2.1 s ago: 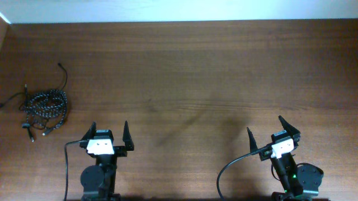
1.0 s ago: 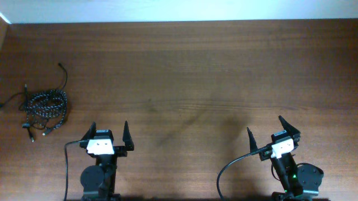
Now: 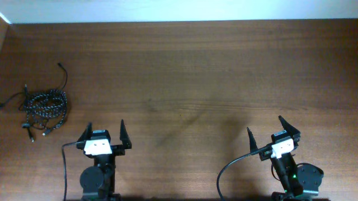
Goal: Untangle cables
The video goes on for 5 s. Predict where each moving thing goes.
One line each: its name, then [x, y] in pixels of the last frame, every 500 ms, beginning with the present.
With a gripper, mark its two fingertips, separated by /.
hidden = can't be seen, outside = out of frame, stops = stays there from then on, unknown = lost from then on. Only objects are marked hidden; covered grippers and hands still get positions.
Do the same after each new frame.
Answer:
robot's left gripper: [92, 122]/[123, 120] [80, 121]/[113, 116] [83, 127]/[114, 121] [84, 115]/[119, 114] [72, 122]/[98, 106] [77, 133]/[95, 107] [43, 155]/[45, 121] [28, 144]/[29, 122] [28, 139]/[29, 119] [37, 128]/[39, 111] [43, 124]/[44, 118]

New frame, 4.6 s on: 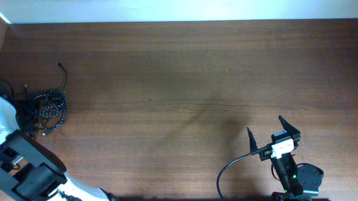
black-and-white braided cable: [46, 107] [49, 104] [47, 97] [114, 99] [132, 94] [131, 96] [129, 100] [135, 100] [145, 95] [178, 97] [211, 92]
thin black cable: [38, 102] [42, 99] [44, 94] [113, 94] [130, 88] [130, 93] [131, 101] [137, 101] [147, 94] [153, 98] [189, 98]
robot's left gripper: [37, 127]/[38, 111] [43, 121]/[43, 121] [4, 75]/[4, 75] [112, 64]/[112, 64] [123, 65]/[123, 65] [126, 68]/[126, 68] [127, 73]/[127, 73] [126, 72]/[126, 72] [138, 70]/[138, 70] [98, 110]/[98, 110] [99, 118]/[120, 96]
robot's right gripper: [249, 127]/[278, 117] [249, 127]/[278, 117] [249, 127]/[278, 117] [249, 127]/[278, 117] [249, 127]/[278, 117] [245, 130]/[258, 121] [245, 108]/[258, 99] [174, 128]/[185, 112] [155, 101]/[157, 98] [215, 81]/[215, 81] [248, 70]/[248, 69]

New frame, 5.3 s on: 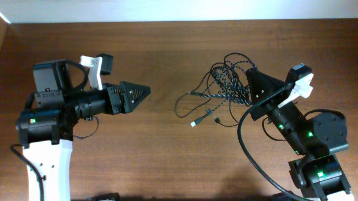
black-and-white braided cable: [228, 87] [201, 99] [155, 123] [148, 125] [142, 126] [143, 108] [156, 109] [167, 118] [171, 124] [173, 122] [171, 109]
thin black cable: [215, 96] [190, 112] [167, 130] [161, 128] [154, 127] [149, 113] [157, 117] [167, 127] [173, 132] [176, 130] [172, 117]
robot's left gripper: [132, 89]/[150, 89] [164, 96]/[182, 84] [154, 109]/[154, 109] [112, 142]/[134, 119] [112, 134]/[121, 124] [133, 112]/[133, 112] [150, 109]/[150, 109] [159, 115]/[159, 115] [132, 113]/[133, 113] [164, 114]/[164, 115] [153, 117]/[172, 126]
robot's right gripper: [250, 70]/[250, 70] [217, 84]/[217, 84] [224, 88]/[226, 83] [215, 94]/[221, 92] [215, 97]/[221, 96] [214, 104]/[221, 103] [182, 126]/[186, 114] [173, 120]/[173, 119] [228, 81]/[230, 78] [177, 134]/[179, 122] [177, 105]/[178, 105]

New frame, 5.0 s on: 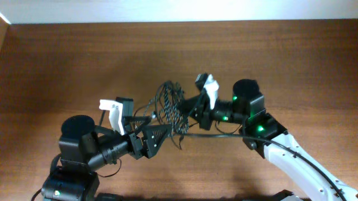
black-and-white braided cable: [171, 109] [175, 100] [169, 103] [169, 123] [169, 133] [172, 132] [172, 135] [162, 120] [170, 122] [165, 124] [160, 123]
thin black cable: [172, 117] [175, 109] [169, 114] [171, 122] [172, 126] [174, 124] [175, 132] [158, 109] [172, 116] stops
robot's left gripper: [153, 117]/[172, 126] [145, 138]/[157, 117] [152, 121]/[154, 117] [110, 152]/[112, 145] [138, 123]/[154, 107] [150, 123]/[167, 119] [158, 128]/[158, 128] [145, 115]/[145, 115] [148, 128]/[148, 128] [100, 132]/[101, 131] [148, 108]/[148, 108]
robot's right gripper: [177, 105]/[178, 105] [188, 103]/[188, 103] [176, 99]/[176, 98] [249, 78]/[250, 78] [243, 97]/[252, 106] [244, 99]/[253, 108] [244, 103]/[254, 112] [185, 139]/[182, 125] [212, 97]/[212, 96] [273, 89]/[281, 96] [200, 111]/[207, 112]

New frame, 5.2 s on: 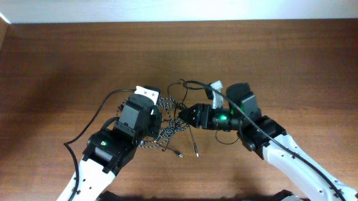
black-and-white braided cable: [160, 122] [155, 121] [136, 124] [113, 130] [108, 128] [119, 128] [129, 129] [140, 130] [151, 130] [148, 138] [149, 137]
thin black cable: [175, 118] [186, 116] [197, 119] [192, 128] [178, 128] [183, 126] [177, 134] [170, 142] [164, 150] [168, 153] [170, 151]
robot's left gripper: [152, 110]/[152, 110] [140, 127]/[140, 127] [87, 125]/[87, 119] [104, 142]/[117, 115] [108, 150]/[119, 124] [117, 131]/[118, 130] [137, 92]/[138, 92] [156, 118]/[156, 117] [157, 129]/[158, 128] [134, 146]/[150, 124] [117, 159]/[138, 140]
robot's right gripper: [181, 114]/[189, 115] [248, 114]/[248, 114] [260, 118]/[263, 121] [229, 107]/[249, 115] [216, 101]/[227, 95] [214, 103]/[222, 101] [238, 113]/[239, 96] [187, 130]/[193, 113] [164, 132]/[169, 121] [230, 98]/[230, 98] [203, 117]/[213, 114]

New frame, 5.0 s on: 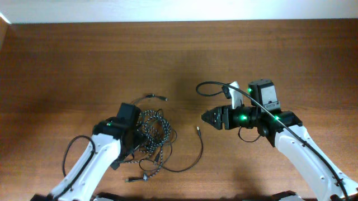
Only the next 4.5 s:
black-and-white braided cable: [149, 137] [153, 123] [130, 110] [133, 118] [139, 120] [142, 127] [128, 155] [121, 162] [127, 143] [139, 112]
thin black cable: [170, 151] [176, 137] [156, 126] [155, 127] [157, 124] [161, 132] [157, 147] [154, 150] [154, 148] [152, 136]
robot's left gripper: [117, 159]/[138, 140] [140, 129]/[145, 122] [116, 110]/[116, 110] [120, 127]/[120, 127] [130, 132]/[130, 132] [135, 131]/[136, 130] [96, 163]/[99, 157] [97, 176]/[111, 148] [116, 178]/[124, 155] [130, 117]/[131, 116]
robot's right gripper: [203, 117]/[213, 114] [203, 117]/[215, 115] [200, 123]/[212, 119] [183, 166]/[174, 142] [165, 132]/[170, 126] [165, 124]/[167, 123] [268, 107]/[268, 107] [234, 107]/[241, 111] [234, 107]/[242, 111] [228, 111]/[238, 115]

